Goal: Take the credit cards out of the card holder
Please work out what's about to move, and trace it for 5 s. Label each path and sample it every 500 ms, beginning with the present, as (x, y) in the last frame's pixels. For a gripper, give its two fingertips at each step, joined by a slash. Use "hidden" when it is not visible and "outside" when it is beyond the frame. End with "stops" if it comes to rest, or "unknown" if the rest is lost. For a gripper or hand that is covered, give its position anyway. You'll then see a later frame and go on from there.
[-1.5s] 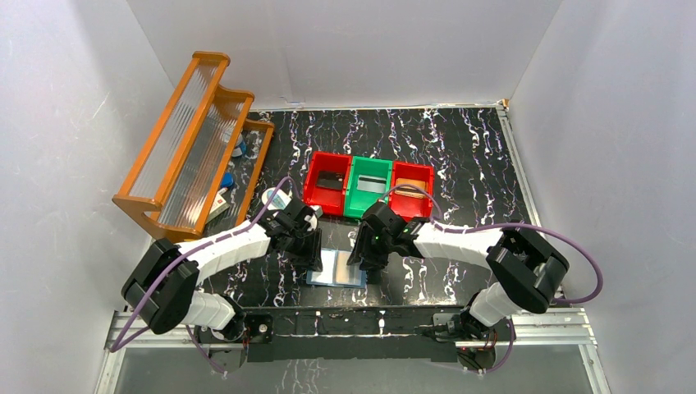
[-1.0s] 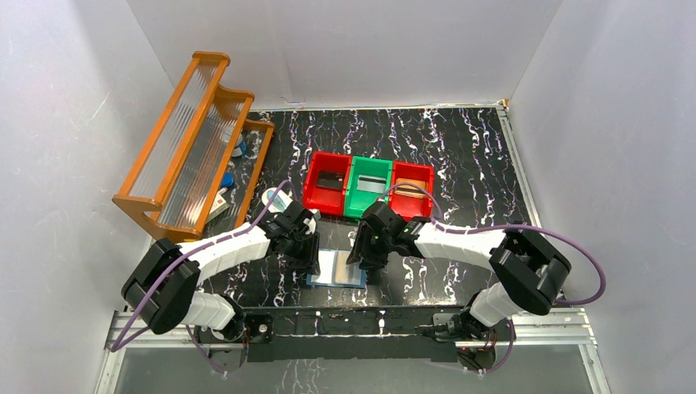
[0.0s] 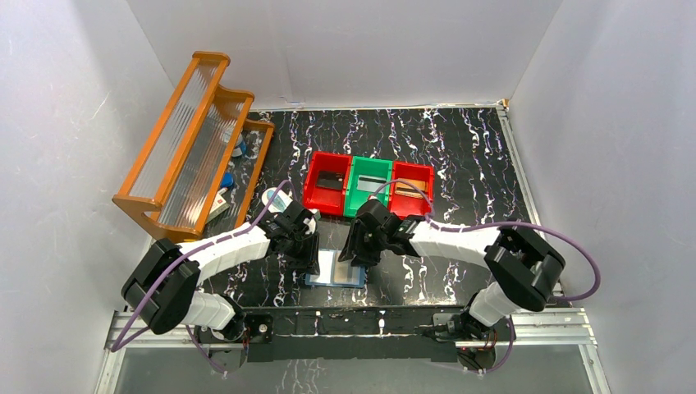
blue card holder: (335, 269) (335, 269) (335, 269) (332, 269) (329, 269) (325, 269) (322, 269) (317, 269) (312, 269) (311, 269) (319, 268)
gold card with black stripe: (347, 268) (347, 268) (347, 268) (344, 268) (341, 268) (338, 268) (335, 268) (330, 268) (325, 268) (324, 267) (331, 265)
robot's left gripper: (313, 271)/(319, 272) (313, 271)/(318, 272) (313, 271)/(318, 272) (313, 272)/(318, 272) (313, 271)/(318, 272) (313, 272)/(318, 272) (311, 267)/(316, 268) (296, 262)/(301, 262) (284, 258)/(295, 257) (283, 271)/(289, 270) (297, 272)/(300, 271)
robot's right gripper: (339, 259)/(351, 263) (342, 259)/(355, 263) (343, 260)/(355, 264) (341, 262)/(353, 266) (335, 261)/(346, 264) (333, 260)/(343, 263) (321, 254)/(331, 258) (315, 254)/(325, 258) (315, 255)/(323, 258) (317, 257)/(321, 259) (325, 258)/(336, 262)

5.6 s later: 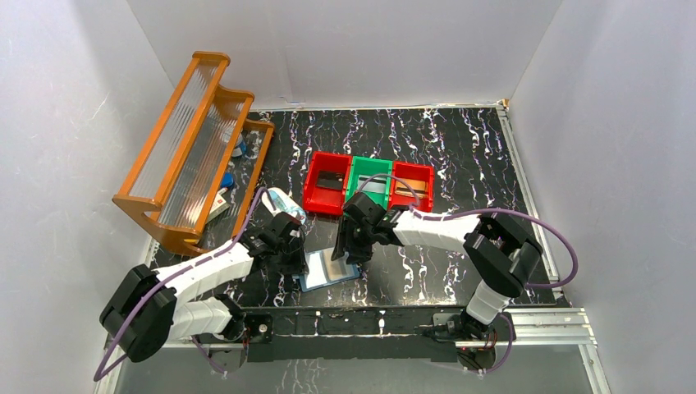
robot's left gripper: (305, 270)/(308, 270) (306, 270)/(308, 270) (307, 270)/(309, 269) (306, 270)/(309, 269) (291, 263)/(298, 262) (278, 252)/(288, 249) (276, 247)/(286, 244) (273, 245)/(285, 241) (295, 233)/(309, 230) (325, 249)/(334, 247) (318, 263)/(325, 261)
robot's right gripper: (332, 258)/(346, 262) (330, 259)/(345, 262) (320, 260)/(332, 263) (308, 259)/(318, 263) (304, 264)/(316, 269) (304, 264)/(316, 269) (297, 263)/(309, 264) (298, 260)/(313, 261) (333, 238)/(347, 242) (345, 251)/(353, 254) (335, 257)/(343, 261)

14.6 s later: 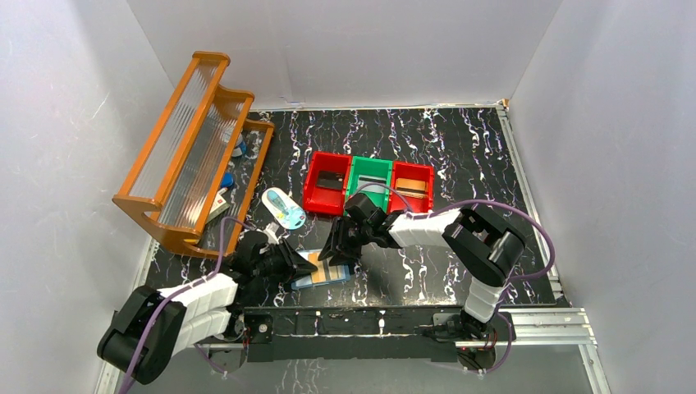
gold card with black stripe: (320, 267) (319, 267) (314, 265) (306, 258) (307, 245) (318, 231) (329, 225) (331, 225) (333, 224) (337, 225) (359, 204)
robot's left gripper: (314, 271)/(317, 267) (313, 269)/(314, 267) (308, 265)/(309, 264) (298, 259)/(299, 258) (303, 239)/(304, 239) (316, 228)/(316, 228) (326, 227)/(326, 226) (328, 223)/(328, 222) (328, 224)/(329, 223) (326, 229)/(331, 224) (310, 230)/(326, 223)
robot's right gripper: (319, 259)/(329, 264) (318, 260)/(328, 265) (319, 259)/(329, 264) (318, 253)/(333, 259) (331, 230)/(352, 237) (354, 218)/(369, 226) (340, 218)/(346, 223) (338, 225)/(339, 227) (337, 225)/(337, 226) (340, 225)/(340, 225) (367, 195)/(367, 195)

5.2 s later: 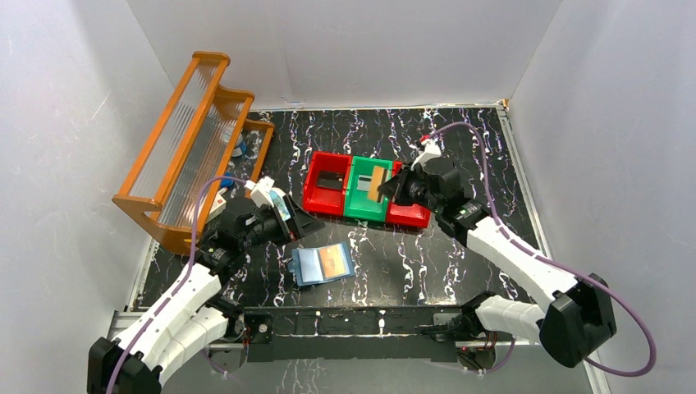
gold card with black stripe: (378, 184) hidden hidden hidden hidden hidden hidden (410, 188) stops
robot's left gripper: (305, 230)/(324, 223) (295, 230)/(317, 223) (292, 232)/(315, 226) (287, 233)/(311, 227) (286, 230)/(310, 224) (284, 230)/(309, 224) (283, 231)/(308, 224) (283, 231)/(308, 225) (288, 236)/(313, 229) (287, 255)/(309, 246) (293, 266)/(307, 261)
robot's right gripper: (379, 188)/(379, 188) (416, 187)/(416, 187) (418, 190)/(418, 190) (416, 187)/(416, 187) (414, 184)/(414, 184) (413, 182)/(413, 182) (413, 188)/(415, 181) (411, 183)/(418, 168) (374, 183)/(395, 174) (348, 243)/(361, 245) (337, 261)/(348, 262)

